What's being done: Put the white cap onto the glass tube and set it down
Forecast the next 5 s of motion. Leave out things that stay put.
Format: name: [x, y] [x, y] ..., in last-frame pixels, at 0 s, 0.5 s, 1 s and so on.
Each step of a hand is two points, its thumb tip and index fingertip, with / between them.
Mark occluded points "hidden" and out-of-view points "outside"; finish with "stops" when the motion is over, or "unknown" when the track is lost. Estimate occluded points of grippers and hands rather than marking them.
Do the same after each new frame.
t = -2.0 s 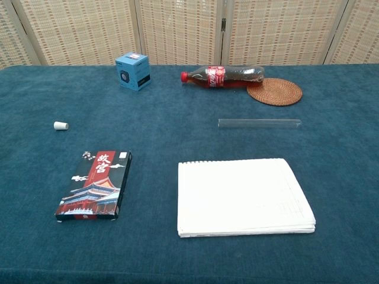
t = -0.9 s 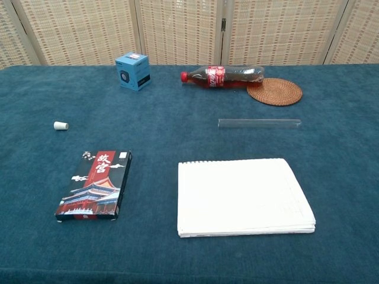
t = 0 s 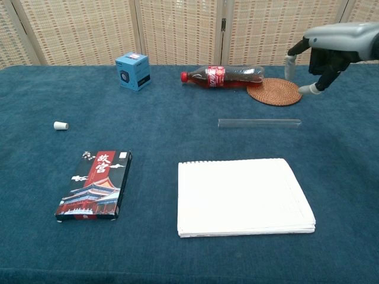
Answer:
glass test tube: [259, 123] [259, 123] [259, 123] [260, 123] [261, 124] [261, 115] [313, 73] [352, 51] [356, 58] [354, 63] [358, 64]
left robot hand: outside outside outside outside outside outside outside [10, 66]/[24, 70] [29, 98]/[43, 105] [40, 114]/[49, 122] [45, 117]/[54, 125]
right robot hand: [299, 91]/[289, 79] [271, 114]/[265, 105] [261, 122]/[256, 114] [258, 126]/[254, 118] [259, 129]/[256, 121] [260, 120]/[257, 111] [310, 79]/[307, 68] [361, 59]/[357, 48] [368, 68]/[363, 56] [365, 74]/[360, 63] [369, 75]/[364, 63]

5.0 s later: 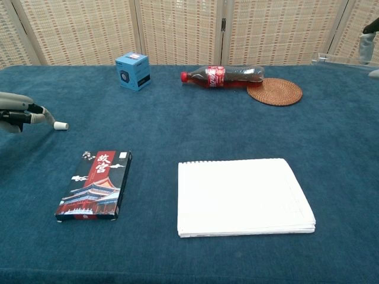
glass test tube: [358, 64] [361, 63] [363, 64] [367, 63] [367, 62] [367, 64] [366, 66] [366, 69] [366, 69] [366, 68] [363, 68]
white cap: [61, 126] [67, 124] [69, 124] [70, 124] [70, 124] [70, 124] [70, 124] [70, 124] [70, 124] [70, 123] [70, 116]
left robot hand: [45, 117]/[54, 125] [53, 112]/[62, 120] [57, 111]/[65, 119] [55, 103]/[65, 107] [40, 94]/[62, 73] [59, 112]/[72, 99] [65, 121]/[74, 110] [68, 124]/[75, 116] [68, 124]/[74, 117] [68, 124]/[72, 118] [68, 117]/[71, 111]
right robot hand: [369, 75]/[364, 63] [373, 74]/[368, 63] [377, 74]/[372, 64] [378, 74]/[377, 63] [378, 73]/[377, 62] [378, 75]/[377, 64] [378, 78]/[375, 66] [378, 79]/[376, 68] [378, 80]/[376, 69] [378, 79]/[375, 68] [374, 80]/[371, 68]

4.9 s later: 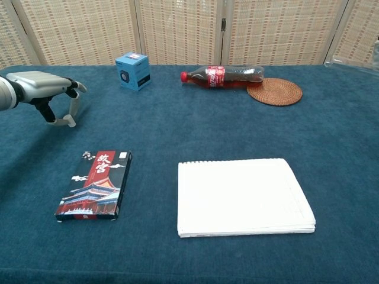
glass test tube: [367, 67] [339, 73] [279, 83] [235, 80] [205, 64] [199, 54] [196, 56] [195, 56] [195, 56] [193, 56] [195, 59]
white cap: [70, 121] [75, 91] [93, 45] [130, 11] [153, 7] [159, 7] [159, 8] [156, 8] [159, 9] [162, 11] [162, 13]
left robot hand: [68, 122]/[71, 117] [72, 91]/[75, 85] [89, 46]/[92, 38] [126, 11]/[127, 3] [148, 4]/[149, 0] [154, 4]/[156, 0] [154, 5]/[156, 0] [150, 6]/[152, 0] [154, 7]/[156, 1] [158, 8]/[159, 1] [155, 10]/[158, 3]
right robot hand: [378, 79]/[376, 68] [344, 83]/[340, 71] [282, 92]/[277, 80] [236, 90]/[235, 78] [208, 75]/[208, 63] [201, 67]/[203, 55] [198, 69]/[199, 56] [197, 67]/[199, 56] [196, 66]/[198, 55] [193, 63]/[195, 51] [192, 62]/[196, 52]

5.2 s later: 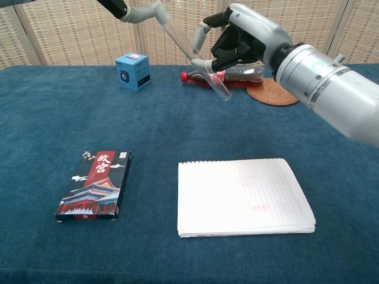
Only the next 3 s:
glass test tube: [196, 60] [229, 78] [231, 107] [223, 125] [221, 128] stops
white cap: [162, 14] [176, 74] [182, 107] [178, 124] stops
left robot hand: [155, 11]/[157, 3] [115, 31]/[121, 0] [75, 42]/[87, 0] [60, 51]/[75, 7] [51, 55]/[66, 11] [7, 58]/[23, 14] outside
right robot hand: [191, 62]/[196, 52] [220, 83]/[222, 73] [222, 112]/[223, 103] [215, 130]/[215, 115] [222, 130]/[214, 98] [269, 85]/[261, 72] outside

